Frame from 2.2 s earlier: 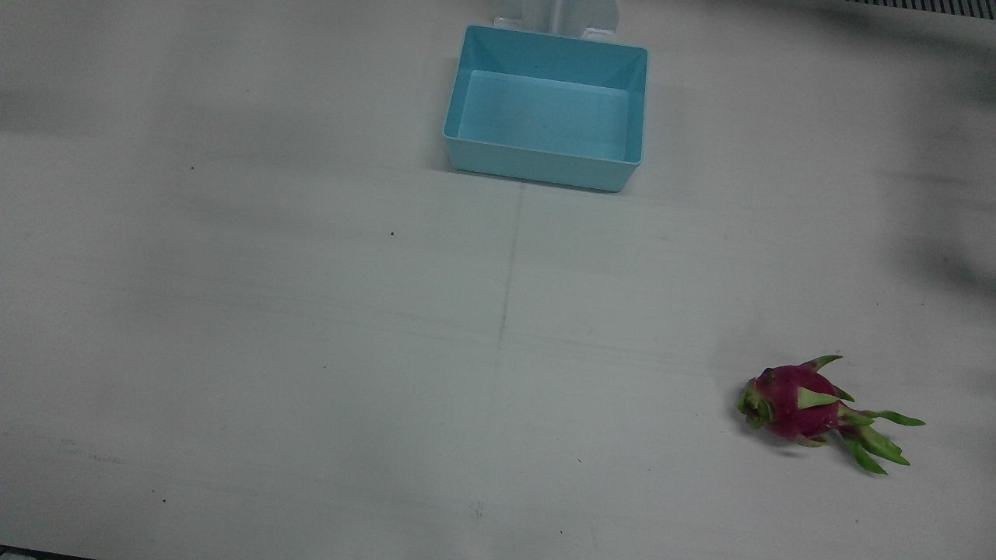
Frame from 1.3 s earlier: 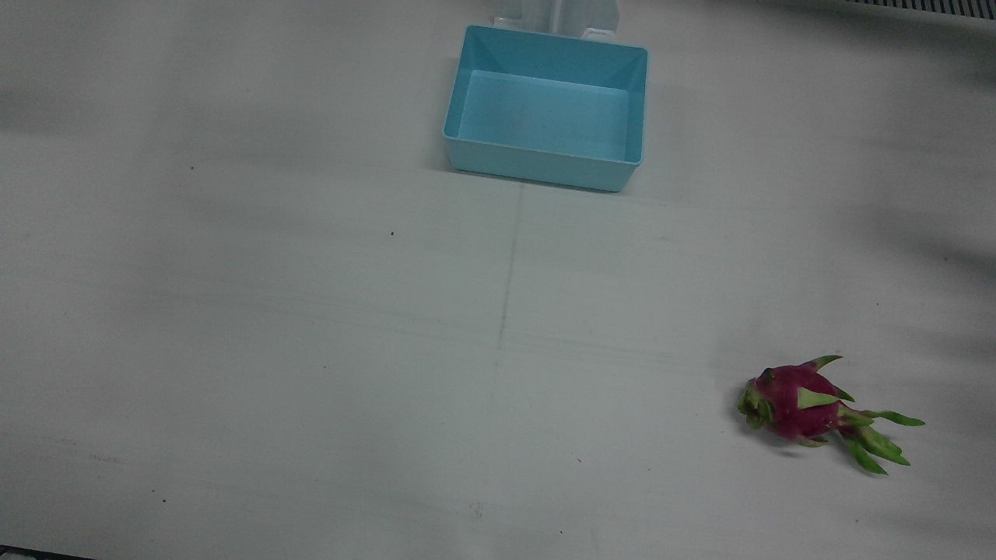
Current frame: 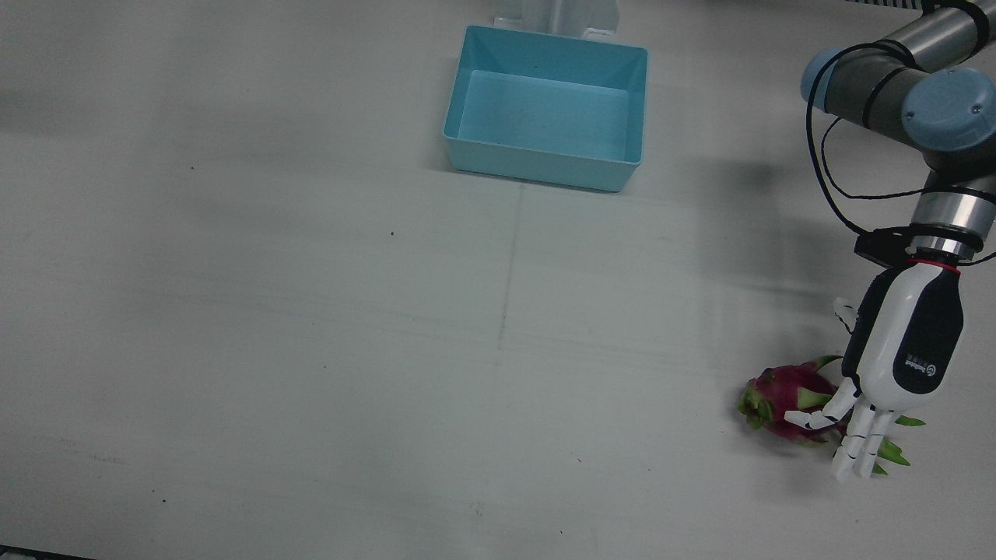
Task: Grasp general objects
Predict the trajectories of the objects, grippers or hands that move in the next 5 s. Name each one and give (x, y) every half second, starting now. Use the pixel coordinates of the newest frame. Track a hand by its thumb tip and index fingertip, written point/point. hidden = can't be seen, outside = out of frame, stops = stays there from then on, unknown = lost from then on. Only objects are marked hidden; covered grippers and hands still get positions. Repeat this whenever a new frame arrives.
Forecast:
white five-fingered robot hand: (839, 302)/(786, 415) (840, 306)/(795, 429) (806, 296)/(771, 399) (794, 294)/(764, 395) (792, 297)/(765, 404) (787, 320)/(758, 424) (783, 344)/(751, 445) (790, 344)/(759, 446) (795, 346)/(767, 441) (796, 355)/(772, 423) (797, 360)/(775, 410)

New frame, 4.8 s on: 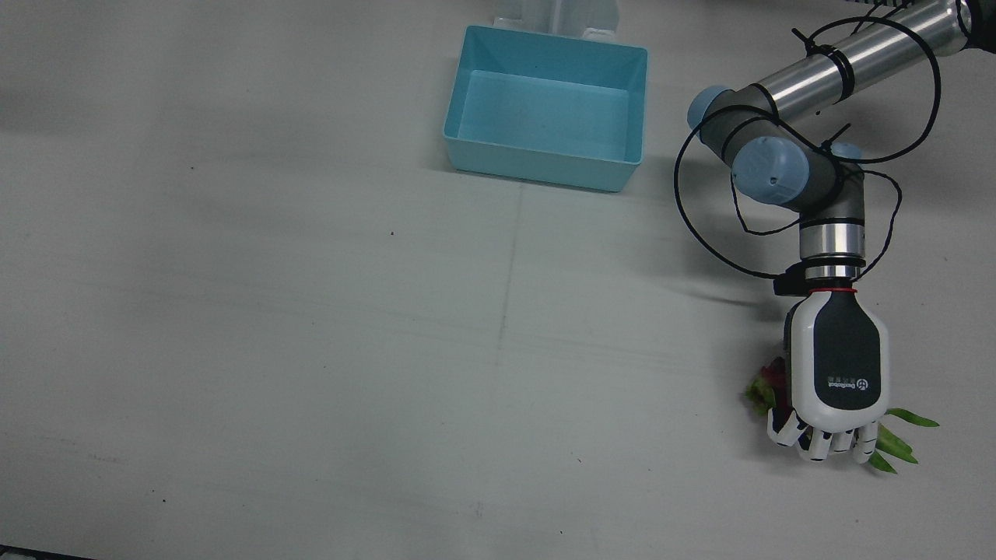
pink dragon fruit: (819, 404) (819, 402) (798, 401) (764, 400) (721, 341) (658, 172) (606, 93) (554, 14) (561, 45) (567, 77) (567, 88)
white five-fingered robot hand: (797, 359)/(775, 414) (797, 360)/(774, 406) (783, 357)/(757, 394) (760, 350)/(731, 380) (728, 289)/(696, 308) (671, 130)/(638, 133) (611, 65)/(576, 66) (553, 0)/(513, 0) (558, 0)/(501, 0) (563, 0)/(488, 0) (671, 129)/(622, 153)

